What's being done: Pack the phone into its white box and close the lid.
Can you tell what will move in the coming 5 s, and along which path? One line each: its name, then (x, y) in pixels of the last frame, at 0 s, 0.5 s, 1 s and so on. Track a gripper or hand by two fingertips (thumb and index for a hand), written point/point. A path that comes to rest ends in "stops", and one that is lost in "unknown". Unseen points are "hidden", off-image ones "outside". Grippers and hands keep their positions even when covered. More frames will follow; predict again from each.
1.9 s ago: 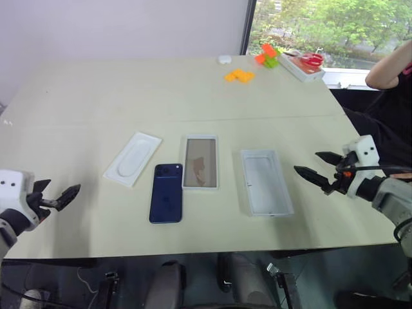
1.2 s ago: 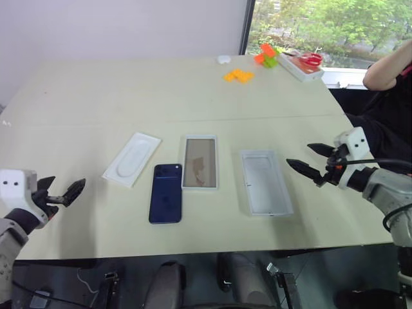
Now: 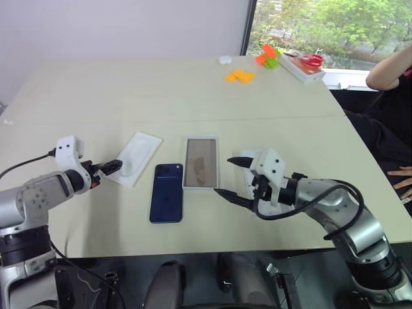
white insert tray: (133, 159) (136, 159) (131, 146) (181, 140) (197, 148) (201, 157) (200, 161) stops
left gripper: (115, 167)/(122, 162) (124, 170)/(127, 167) (118, 158)/(120, 156) (168, 153)/(170, 151) (184, 159)/(186, 157) (189, 167)/(191, 165) (189, 176)/(192, 167) (186, 171)/(200, 164) (120, 145)/(146, 153) (129, 168)/(148, 185) (133, 179)/(150, 199)
right gripper: (227, 160)/(214, 189) (227, 160)/(213, 190) (226, 159)/(213, 189) (233, 154)/(220, 183) (238, 154)/(224, 183) (241, 155)/(227, 183) (240, 155)/(227, 183) (239, 154)/(226, 183) (226, 149)/(216, 168) (205, 149)/(202, 156) (200, 151)/(200, 153)
human hand: (399, 167)/(387, 173) (407, 175)/(397, 182) (410, 178)/(401, 186) (406, 175)/(395, 181) (404, 174)/(393, 180) (405, 174)/(393, 182) (410, 180)/(401, 188) (411, 183)/(405, 191) (408, 177)/(399, 185) (403, 170)/(392, 177) (398, 166)/(387, 172)

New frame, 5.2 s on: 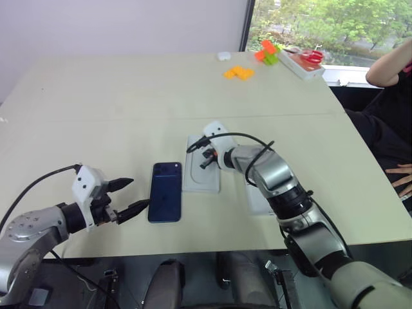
dark blue phone: (166, 193) (164, 192) (165, 192) (166, 192) (167, 191) (167, 189) (167, 187) (163, 187) (162, 188) (160, 189) (157, 183)
white box lid with phone picture: (267, 182) (267, 182) (266, 182) (265, 182) (264, 182) (264, 183) (263, 183) (260, 182) stops
left gripper: (134, 180)/(151, 200) (127, 176)/(146, 192) (132, 184)/(148, 192) (146, 193)/(157, 194) (155, 198)/(163, 194) (158, 196)/(168, 191) (162, 194)/(173, 189) (164, 193)/(174, 188) (161, 192)/(168, 188) (159, 192)/(163, 189) (156, 187)/(158, 185)
right gripper: (203, 153)/(203, 154) (198, 149)/(198, 151) (192, 169)/(192, 171) (185, 184)/(185, 186) (181, 192)/(181, 194) (180, 189)/(180, 191) (179, 185)/(179, 187) (175, 185)/(175, 187) (174, 185)/(174, 187) (173, 185)/(173, 187) (184, 174)/(184, 176)
human hand: (397, 165)/(385, 171) (402, 170)/(391, 177) (404, 173)/(394, 180) (406, 176)/(396, 183) (407, 177)/(396, 184) (406, 178)/(395, 184) (404, 178)/(394, 185) (399, 173)/(389, 180) (397, 171)/(387, 178) stops

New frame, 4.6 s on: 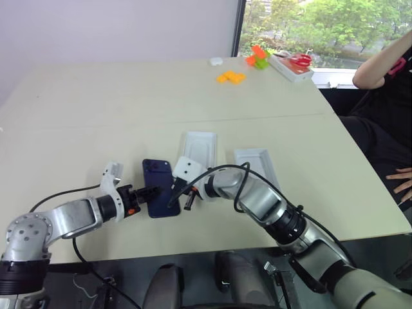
white insert tray: (199, 158) (199, 156) (200, 154) (204, 166) (209, 180) (210, 180) (210, 180) (210, 180) (210, 180) hidden hidden
dark blue phone: (160, 189) (156, 182) (152, 174) (162, 172) (173, 167) (196, 169) (207, 175) (209, 179) stops
white box base: (199, 160) (199, 158) (200, 156) (204, 167) (209, 182) stops
white box lid with phone picture: (258, 181) (260, 181) (263, 182) (264, 182) stops
left gripper: (158, 192)/(162, 189) (155, 186)/(158, 183) (151, 180)/(154, 178) (160, 178)/(163, 175) (170, 173)/(173, 170) (193, 174)/(196, 172) (202, 179)/(205, 177) (202, 182)/(210, 178) (191, 182)/(207, 176) (181, 182)/(192, 178) (183, 183)/(189, 182)
right gripper: (173, 185)/(173, 187) (187, 172)/(187, 173) (200, 158)/(200, 160) (202, 168)/(202, 170) (205, 180)/(205, 182) (221, 177)/(221, 179) (229, 179)/(229, 181) stops

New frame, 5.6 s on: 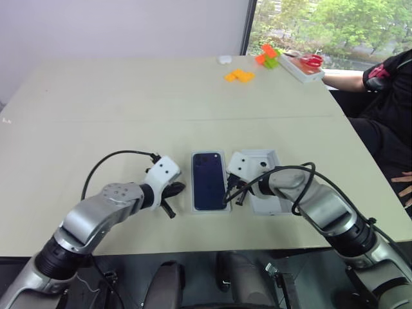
white box lid with phone picture: (267, 182) (267, 182) (267, 182) (264, 180) (256, 175) (217, 153) (184, 158) (184, 172) (192, 174) (195, 175) (199, 175)
left gripper: (185, 185)/(185, 187) (192, 187)/(192, 189) (183, 187)/(183, 189) (177, 187)/(177, 189) (182, 191)/(182, 193) (165, 179)/(165, 181) (149, 168)/(149, 170) (159, 167)/(159, 169) (188, 167)/(188, 169) (165, 140)/(165, 142) (176, 172)/(176, 174)
right gripper: (228, 183)/(228, 185) (230, 186)/(230, 188) (241, 176)/(235, 184) (246, 171)/(237, 180) (242, 177)/(240, 183) (207, 156)/(206, 156) (178, 154)/(177, 151) (188, 159)/(186, 157) (219, 154)/(215, 150) (241, 143)/(230, 149) (228, 161)/(225, 165)

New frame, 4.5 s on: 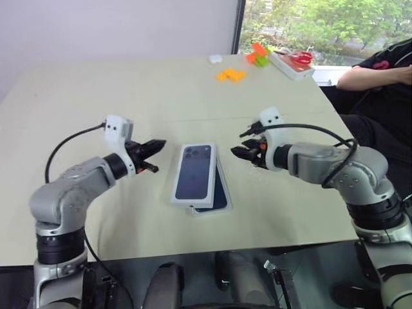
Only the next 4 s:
white box lid with phone picture: (195, 175) (199, 175) (206, 177) (210, 180) (211, 180) (213, 181) (215, 181) stops
left gripper: (165, 140)/(165, 142) (176, 172)/(176, 174) (185, 188)/(185, 191) (191, 192)/(191, 195) (191, 192)/(191, 195) (184, 170)/(184, 172) (193, 162)/(193, 164) (184, 157)/(184, 159) (149, 146)/(149, 148)
right gripper: (241, 143)/(230, 149) (228, 161)/(225, 165) (224, 171)/(224, 173) (228, 174)/(228, 176) (230, 175)/(230, 177) (238, 172)/(238, 174) (236, 187)/(236, 189) (239, 177)/(239, 179) (253, 149)/(253, 151)

